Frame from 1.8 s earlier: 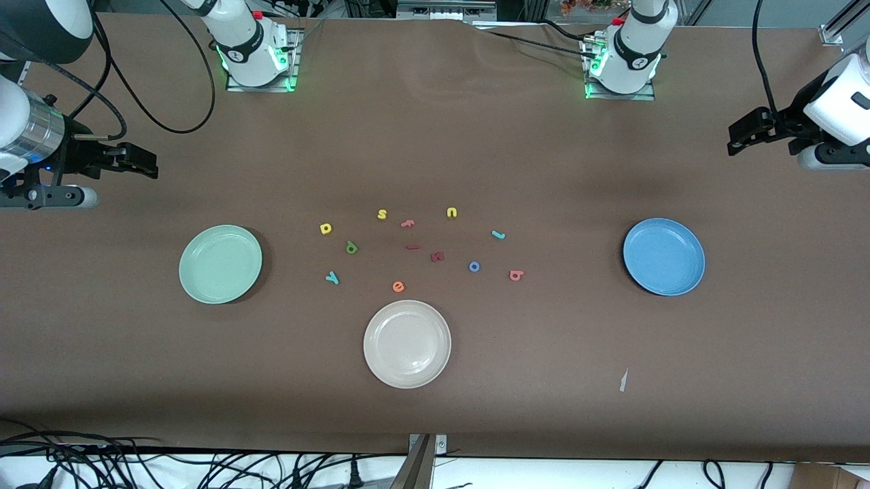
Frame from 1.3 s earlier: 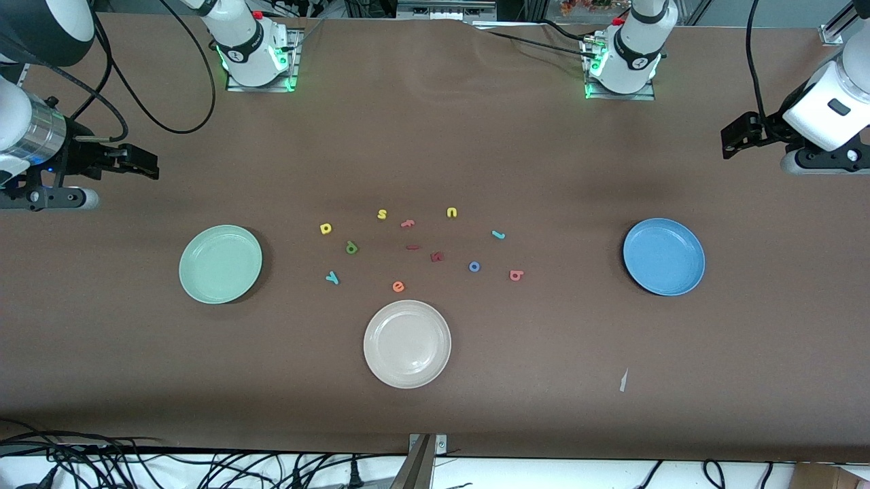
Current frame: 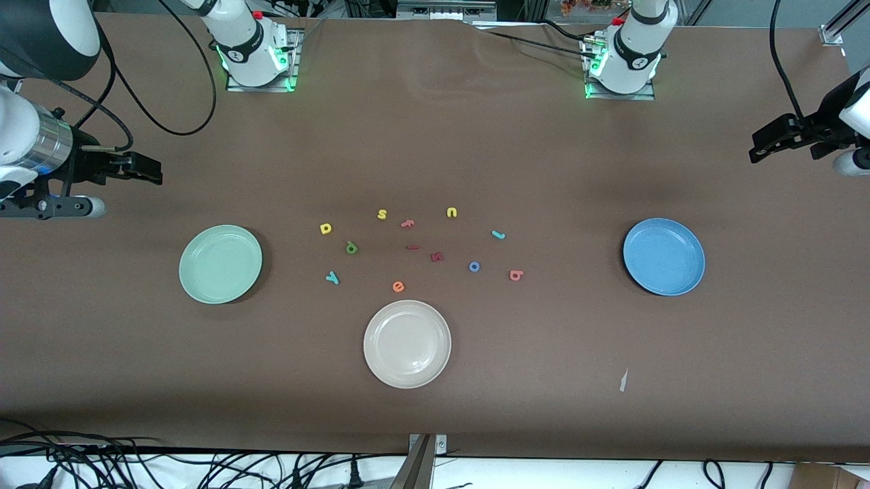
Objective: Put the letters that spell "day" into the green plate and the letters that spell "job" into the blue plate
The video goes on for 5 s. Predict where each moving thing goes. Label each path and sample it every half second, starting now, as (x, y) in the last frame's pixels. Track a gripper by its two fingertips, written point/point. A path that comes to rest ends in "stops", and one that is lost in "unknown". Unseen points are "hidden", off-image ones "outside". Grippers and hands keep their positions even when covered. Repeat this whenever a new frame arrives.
robot's left gripper: (753, 157)/(809, 153) (756, 157)/(813, 154) (756, 158)/(813, 154) (756, 158)/(813, 155) (753, 158)/(810, 155) (731, 159)/(787, 158) (659, 190)/(708, 195) (590, 199)/(632, 209) (556, 224)/(595, 236) (509, 242)/(545, 252) (507, 259)/(541, 268)
robot's right gripper: (108, 180)/(159, 180) (119, 184)/(170, 182) (179, 191)/(226, 184) (226, 216)/(268, 209) (260, 229)/(298, 223) (292, 234)/(327, 227) (301, 234)/(334, 225) (308, 235)/(332, 228) (310, 235)/(332, 229) (318, 232)/(338, 227) (320, 233)/(336, 229)

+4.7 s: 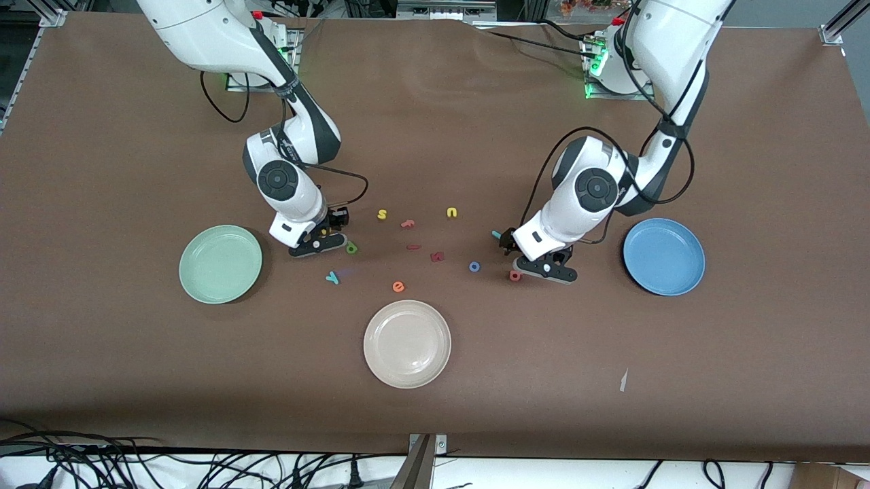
yellow letter d: (326, 228) (326, 228) hidden hidden hidden (247, 270) stops
red letter b: (515, 274) hidden hidden hidden hidden hidden hidden hidden (639, 266) hidden (639, 266)
robot's left gripper: (508, 250)/(543, 259) (504, 263)/(538, 272) (498, 267)/(532, 276) (502, 271)/(526, 277) (504, 272)/(516, 276) (532, 282)/(544, 284) (601, 266)/(614, 267) (652, 251)/(665, 254) (644, 249)/(671, 256) (601, 244)/(631, 253) (523, 228)/(552, 239)
robot's right gripper: (319, 232)/(338, 227) (322, 233)/(332, 230) (311, 236)/(322, 233) (254, 249)/(265, 247) (227, 261)/(243, 259) (251, 256)/(287, 256) (305, 245)/(339, 252) (329, 244)/(361, 254) (337, 244)/(365, 253) (343, 246)/(362, 252) (346, 248)/(359, 252)

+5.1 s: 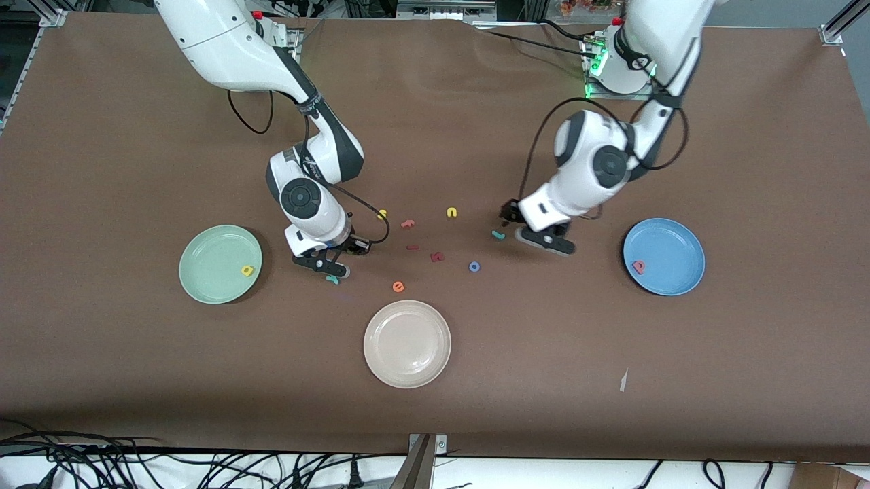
green letter a: (351, 247) hidden hidden hidden (247, 255) hidden hidden (247, 255) stops
teal letter j: (498, 234) (498, 234) hidden hidden hidden hidden hidden hidden (655, 255) hidden hidden
robot's left gripper: (502, 221)/(532, 232) (479, 214)/(507, 228) (483, 216)/(510, 234) (485, 220)/(507, 238) (487, 224)/(504, 238) (493, 231)/(503, 239) (509, 247)/(520, 254) (593, 264)/(607, 271) (656, 255)/(670, 262) (641, 243)/(671, 260) (558, 239)/(586, 257)
robot's right gripper: (346, 248)/(358, 251) (343, 249)/(354, 252) (298, 255)/(310, 257) (259, 262)/(270, 262) (235, 263)/(252, 262) (234, 265)/(271, 260) (272, 265)/(309, 255) (300, 270)/(335, 257) (309, 282)/(342, 265) (314, 283)/(343, 265) (317, 283)/(341, 268)

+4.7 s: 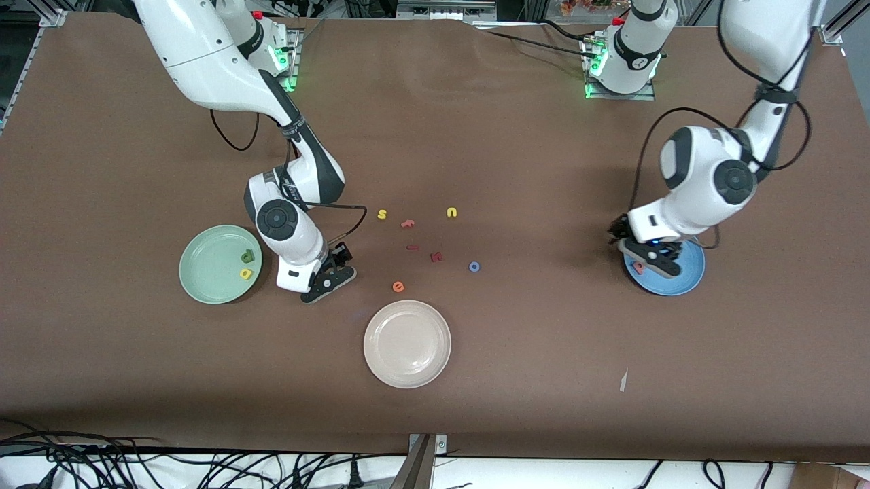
robot's left gripper: (615, 242)/(645, 259) (527, 237)/(554, 254) (480, 236)/(508, 249) (470, 256)/(496, 267) (461, 254)/(486, 265) (463, 255)/(480, 263) (466, 259)/(484, 266) (468, 261)/(483, 267) (470, 263)/(480, 267) (477, 273)/(488, 277) (552, 295)/(563, 299)
robot's right gripper: (316, 282)/(342, 267) (317, 283)/(341, 269) (318, 284)/(339, 272) (321, 285)/(339, 274) (325, 284)/(340, 275) (329, 283)/(338, 278) (328, 283)/(336, 278) (300, 277)/(309, 272) (239, 269)/(249, 266) (210, 268)/(235, 264) (208, 252)/(247, 246)

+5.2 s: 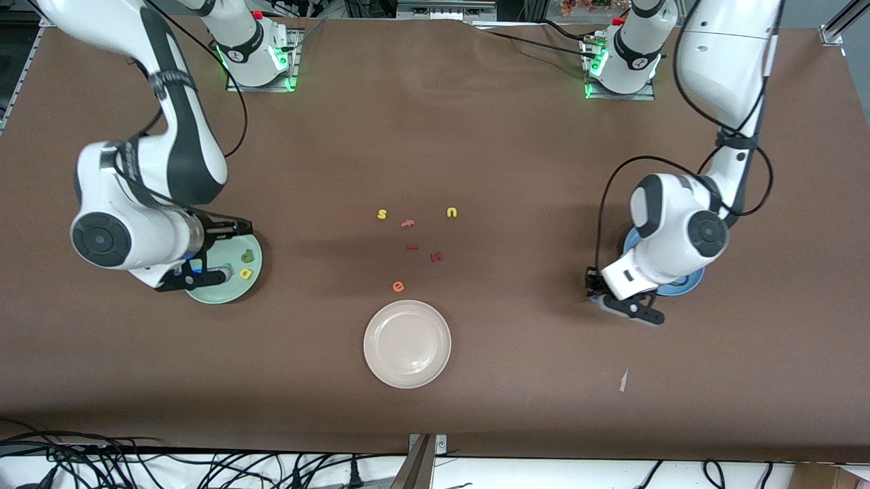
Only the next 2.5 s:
robot's left gripper: (587, 292)/(598, 296) (630, 260)/(641, 265) (663, 241)/(683, 248) (658, 237)/(693, 250) (685, 237)/(726, 251) (729, 167)/(784, 186)
robot's right gripper: (203, 235)/(245, 230) (179, 203)/(226, 199) (115, 167)/(167, 165) stops

